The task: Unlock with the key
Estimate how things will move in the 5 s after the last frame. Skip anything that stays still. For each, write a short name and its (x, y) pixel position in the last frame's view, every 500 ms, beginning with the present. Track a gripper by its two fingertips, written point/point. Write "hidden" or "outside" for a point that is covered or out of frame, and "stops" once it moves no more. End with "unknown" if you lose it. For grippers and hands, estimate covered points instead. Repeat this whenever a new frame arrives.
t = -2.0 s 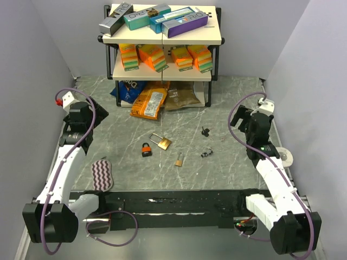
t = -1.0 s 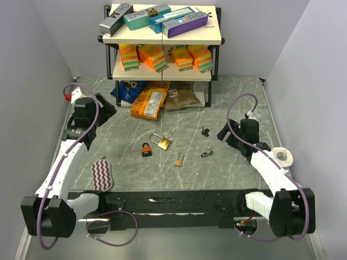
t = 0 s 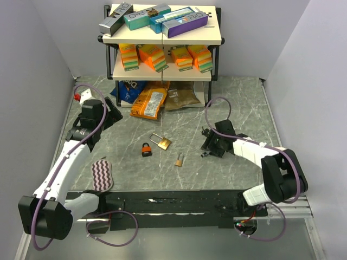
keys with figurine keychain: (207, 153) (205, 151) (197, 142) (187, 127) (180, 129) (176, 128) (176, 124) (178, 122) (178, 124) (177, 128) (177, 129)
robot's left gripper: (103, 122)/(119, 112) (101, 120)/(118, 111) (114, 106)/(128, 95) (145, 121)/(152, 105) (165, 123)/(169, 107) (166, 116)/(169, 107) (171, 116)/(171, 114) (176, 116)/(175, 115) (173, 112)/(178, 99) (173, 125)/(178, 108) (174, 126)/(178, 111)
robot's right gripper: (202, 148)/(211, 154) (205, 149)/(209, 151) (196, 135)/(200, 135) (183, 120)/(185, 120) (174, 126)/(176, 125) (171, 123)/(173, 123) (173, 117)/(173, 117) (174, 115)/(174, 115) (177, 116)/(179, 115) (173, 123)/(175, 121) (172, 125)/(174, 122)

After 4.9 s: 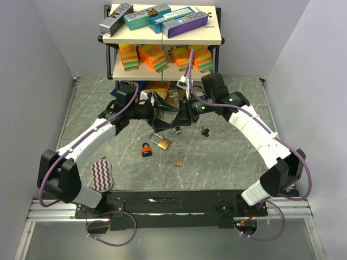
keys with figurine keychain: (177, 129) (177, 128) (177, 127) (175, 127) (176, 124) (177, 121) (179, 117) (181, 116) (181, 117) (183, 116) (184, 117)
robot's left gripper: (174, 126)/(178, 111) (174, 127)/(178, 112) (173, 131)/(178, 114) (172, 128)/(176, 111) (173, 114)/(172, 103) (174, 114)/(174, 106) (178, 115)/(176, 110) (179, 115)/(178, 110) (180, 115)/(179, 110) (180, 114)/(179, 111) (180, 115)/(180, 114)
robot's right gripper: (172, 125)/(174, 122) (173, 124)/(175, 121) (173, 123)/(175, 121) (171, 123)/(174, 122) (172, 117)/(174, 116) (174, 115)/(175, 114) (177, 110)/(178, 110) (178, 109)/(179, 109) (178, 110)/(178, 110) (180, 109)/(181, 109) (182, 110)/(182, 110)

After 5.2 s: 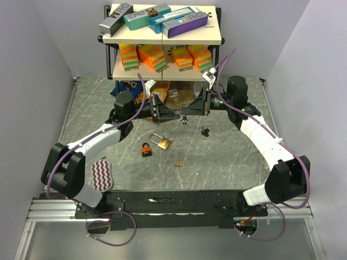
keys with figurine keychain: (184, 118) (175, 121) (173, 134) (171, 136) (173, 136) (176, 137) (179, 136) (176, 134) (174, 128) (175, 115) (177, 111)
robot's left gripper: (180, 116)/(180, 116) (177, 122)/(177, 122) (176, 134)/(176, 134) (177, 135)/(177, 135) (177, 136)/(177, 136) (176, 137)/(176, 137) (176, 137)/(176, 137) (176, 137)/(176, 137) (175, 127)/(180, 127) (173, 110)/(176, 108) (174, 105)/(175, 104)
robot's right gripper: (182, 112)/(183, 112) (186, 111)/(189, 109) (176, 125)/(177, 124) (176, 128)/(176, 128) (175, 131)/(176, 129) (175, 130)/(177, 128) (176, 130)/(176, 130) (175, 132)/(175, 132) (175, 128)/(175, 128) (175, 106)/(175, 106) (175, 102)/(175, 102)

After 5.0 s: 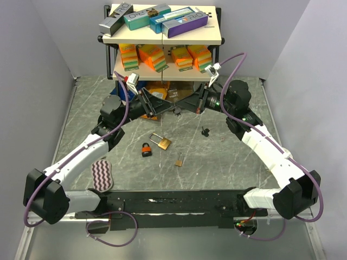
keys with figurine keychain: (177, 110) (177, 117) (174, 135) (172, 139) (171, 137) (173, 139) (173, 138) (176, 138) (196, 127) (209, 121) (209, 122)
robot's left gripper: (174, 105)/(175, 104) (173, 108)/(173, 108) (171, 125)/(171, 125) (171, 130)/(171, 130) (171, 130)/(171, 130) (171, 130)/(171, 130) (171, 130)/(171, 130) (164, 116)/(174, 116) (172, 132)/(183, 133) (176, 153)/(188, 156) (172, 161)/(183, 165)
robot's right gripper: (175, 102)/(175, 102) (179, 106)/(180, 106) (175, 123)/(176, 121) (171, 129)/(171, 128) (171, 130)/(172, 129) (171, 131)/(172, 130) (172, 131)/(172, 131) (178, 131)/(178, 131) (202, 117)/(202, 117) (212, 114)/(212, 114) (212, 115)/(212, 115)

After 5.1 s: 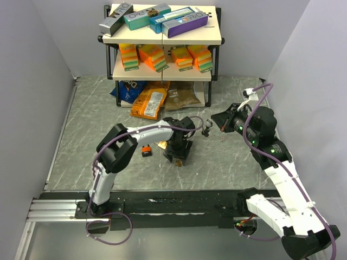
keys with figurine keychain: (209, 122) (210, 123) (207, 125) (205, 128) (195, 131) (188, 135) stops
small brass padlock: (179, 160) (179, 160) (178, 144) (177, 129) (180, 125) (183, 125) stops
robot's left gripper: (172, 161)/(183, 165) (172, 162)/(182, 166) (173, 163)/(178, 165) (176, 138)/(181, 137) (184, 126)/(187, 122) (184, 125)/(186, 121) (184, 127)/(186, 122) stops
robot's right gripper: (212, 115)/(212, 115) (212, 115)/(212, 115) (212, 116)/(212, 116) (208, 120)/(208, 120) (191, 131)/(191, 131) (189, 134)/(189, 134) (190, 133)/(190, 133) (190, 131)/(190, 131) (189, 132)/(189, 132) (190, 131)/(190, 131) (191, 129)/(191, 129)

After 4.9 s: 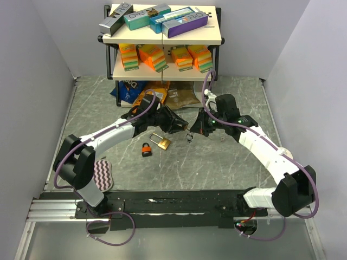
keys with figurine keychain: (189, 136) (189, 135) (188, 136) (187, 136) (188, 133) (189, 126) (188, 124) (188, 123) (186, 127) (181, 139) (177, 147)
small brass padlock: (184, 126) (184, 127) (184, 127) (185, 126) (185, 125) (187, 118) (186, 114) (185, 111) (183, 113) (180, 124) (179, 135)
robot's left gripper: (185, 128)/(187, 124) (185, 129)/(188, 124) (185, 129)/(188, 124) (185, 129)/(188, 125) (186, 127)/(189, 123) (188, 120)/(190, 116) (188, 117)/(191, 113) (188, 116)/(190, 113) (184, 115)/(187, 112) (182, 130)/(183, 129) (179, 139)/(180, 139)
robot's right gripper: (191, 130)/(191, 130) (191, 128)/(191, 128) (190, 129)/(190, 129) (189, 130)/(189, 130) (188, 126)/(188, 126) (190, 119)/(190, 119) (191, 117)/(191, 117) (191, 116)/(191, 116) (199, 116)/(205, 117) (193, 109)/(198, 106) (177, 118)/(180, 113)

